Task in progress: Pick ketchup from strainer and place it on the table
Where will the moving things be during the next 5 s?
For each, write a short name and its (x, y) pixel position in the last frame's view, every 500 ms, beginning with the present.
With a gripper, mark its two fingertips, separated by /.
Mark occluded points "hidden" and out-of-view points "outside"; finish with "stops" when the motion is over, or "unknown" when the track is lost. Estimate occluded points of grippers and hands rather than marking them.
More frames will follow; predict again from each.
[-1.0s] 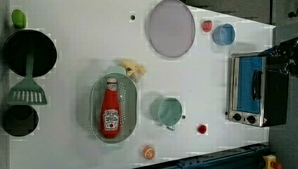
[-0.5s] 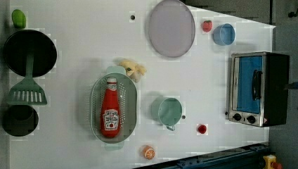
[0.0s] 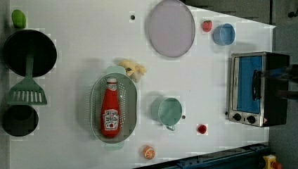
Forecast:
red ketchup bottle: (110, 110) (110, 110) (110, 110) (110, 110) (110, 110) (110, 110) (109, 107) (122, 106) (138, 108) (169, 87) (206, 63)
black robot gripper: (263, 74)/(275, 94) (196, 102)/(209, 112) (133, 125)/(148, 130) (111, 125)/(126, 131) (104, 121)/(121, 124) (102, 120)/(119, 122) (100, 116)/(117, 118) (111, 116)/(128, 119) (127, 118)/(144, 121) (158, 95)/(175, 99) (194, 68)/(211, 74)

